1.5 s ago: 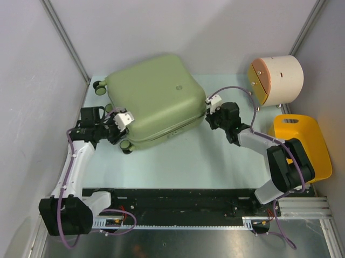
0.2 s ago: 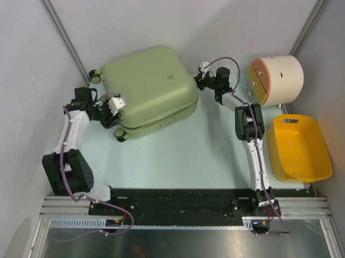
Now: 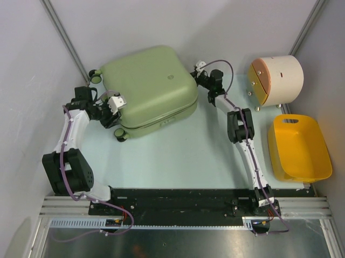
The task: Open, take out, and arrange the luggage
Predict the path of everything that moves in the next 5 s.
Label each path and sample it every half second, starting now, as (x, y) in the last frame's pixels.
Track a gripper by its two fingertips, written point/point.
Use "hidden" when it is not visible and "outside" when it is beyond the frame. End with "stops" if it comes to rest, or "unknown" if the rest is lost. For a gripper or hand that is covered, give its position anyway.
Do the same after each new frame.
green hard-shell suitcase: (147, 93) (148, 93) (148, 93) (156, 97) (166, 103) (164, 104) (158, 105) (153, 105) (151, 105) (152, 104) (155, 107)
robot's left gripper: (115, 115)/(119, 123) (100, 99)/(115, 110) (95, 87)/(110, 83) (113, 91)/(123, 86) (139, 79)/(149, 81) (109, 77)/(123, 79) (115, 96)/(129, 100) (96, 110)/(109, 109) (91, 118)/(100, 111) (95, 103)/(103, 98) (97, 106)/(106, 102)
robot's right gripper: (187, 75)/(187, 75) (194, 73)/(204, 68) (191, 74)/(198, 74) (191, 98)/(194, 98) (203, 133)/(207, 130) (186, 140)/(191, 136) (188, 131)/(193, 124) (198, 112)/(207, 106) (210, 73)/(223, 70) (200, 71)/(210, 67) (197, 94)/(200, 92)

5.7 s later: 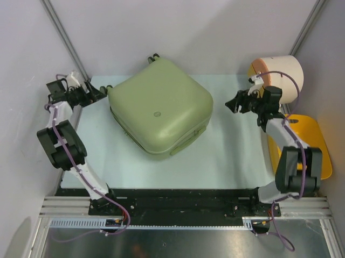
robot's left gripper: (97, 99)/(106, 95) (104, 98)/(116, 102) (122, 106)/(134, 114) (131, 111)/(142, 120) (166, 126)/(170, 145) (183, 135)/(185, 153) (185, 138)/(187, 155) (187, 152)/(189, 165) (190, 144)/(195, 156) (192, 139)/(198, 150) (193, 143)/(193, 143)
robot's right gripper: (225, 104)/(234, 101) (198, 140)/(204, 133) (192, 136)/(197, 130) (194, 133)/(194, 133) (198, 133)/(198, 133) (195, 132)/(195, 132) (193, 133)/(194, 133) (197, 134)/(197, 134) (198, 133)/(198, 133) (199, 132)/(199, 132) (201, 130)/(201, 130)

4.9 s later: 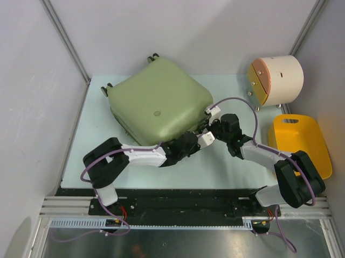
green hard-shell suitcase: (160, 106) (157, 108) (155, 110) (154, 109) (154, 106) (154, 104) (154, 104) (154, 104) (153, 108) (150, 116) (154, 113)
robot's left gripper: (193, 142)/(193, 142) (179, 150)/(179, 150) (164, 157)/(164, 157) (163, 153)/(163, 153) (167, 142)/(167, 160) (159, 80)/(172, 96) (102, 51)/(119, 51) (104, 62)/(119, 64) (105, 77)/(114, 83) (97, 115)/(109, 118) (102, 120)/(118, 126)
robot's right gripper: (200, 131)/(200, 131) (204, 131)/(204, 131) (205, 131)/(205, 131) (198, 115)/(198, 115) (202, 108)/(203, 107) (216, 104)/(227, 99) (201, 128)/(211, 121) (192, 138)/(200, 129) (196, 131)/(206, 125) (195, 102)/(205, 97) (194, 82)/(205, 78)

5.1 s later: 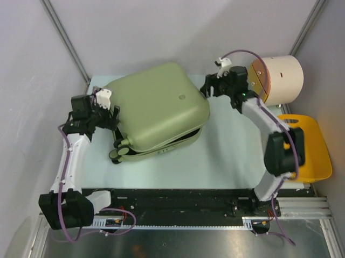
green hard-shell suitcase: (155, 112) (154, 112) (148, 108) (142, 102) (139, 97) (138, 97) (138, 97) (136, 96) (134, 92) (130, 90) (127, 89)
robot's left gripper: (103, 115)/(119, 121) (101, 77)/(117, 81) (90, 84)/(103, 85) (87, 103)/(101, 104) (123, 110)/(139, 116) (155, 126)/(171, 130) (155, 121)/(167, 123) (144, 117)/(152, 116) (124, 108)/(132, 108) (107, 73)/(131, 86) (140, 90)/(148, 108)
robot's right gripper: (200, 90)/(212, 86) (203, 136)/(212, 135) (189, 135)/(195, 134) (186, 104)/(192, 102) (175, 80)/(182, 78) (180, 85)/(191, 83) (186, 93)/(197, 91) (183, 95)/(192, 92) (155, 87)/(162, 85) (146, 78)/(153, 76) (141, 77)/(148, 74)

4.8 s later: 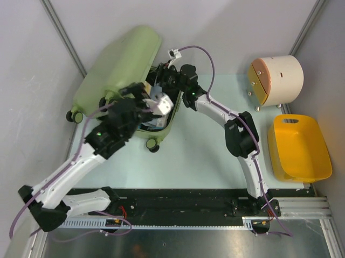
green hard-shell suitcase: (127, 89) (127, 89) (123, 86) (119, 82) (111, 81) (104, 79) (98, 78) stops
robot's left gripper: (135, 83)/(149, 101) (134, 85)/(137, 98) (123, 79)/(123, 79) (92, 61)/(92, 62) (72, 57)/(72, 57) (45, 61)/(45, 61) (32, 58)/(32, 58) (23, 48)/(31, 56) (36, 56)/(51, 69) (83, 75)/(99, 90) (110, 86)/(128, 97)
robot's right gripper: (141, 76)/(148, 73) (140, 77)/(147, 74) (144, 79)/(153, 76) (180, 96)/(194, 94) (179, 92)/(179, 92) (177, 87)/(177, 87) (175, 86)/(175, 86) (174, 86)/(174, 86) (169, 87)/(175, 86) (164, 89)/(176, 86) (235, 87)/(252, 83)

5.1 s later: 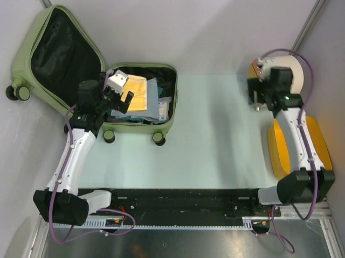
yellow plastic basket: (299, 148) (285, 145) (265, 140) (247, 135) (229, 129) (218, 126) (212, 125) stops
folded yellow towel: (133, 94) (133, 94) (133, 94) (133, 94) (133, 94) (133, 94) (133, 94) (134, 94) (136, 96) (142, 99) (147, 102)
robot's left gripper: (113, 87)/(131, 98) (121, 93)/(138, 101) (121, 94)/(138, 102) (123, 93)/(137, 104) (128, 96)/(133, 106) (130, 100)/(134, 109) (132, 102)/(136, 112) (135, 104)/(136, 107) (141, 103)/(141, 103) (153, 100)/(153, 100) (163, 104)/(163, 104)
robot's right gripper: (250, 96)/(268, 93) (274, 136)/(291, 135) (270, 140)/(272, 139) (228, 144)/(228, 144) (215, 143)/(215, 143) (205, 140)/(205, 140) (200, 140)/(201, 140) (196, 137)/(201, 126) (187, 114)/(197, 110) (167, 112)/(177, 112) (157, 109)/(168, 110)

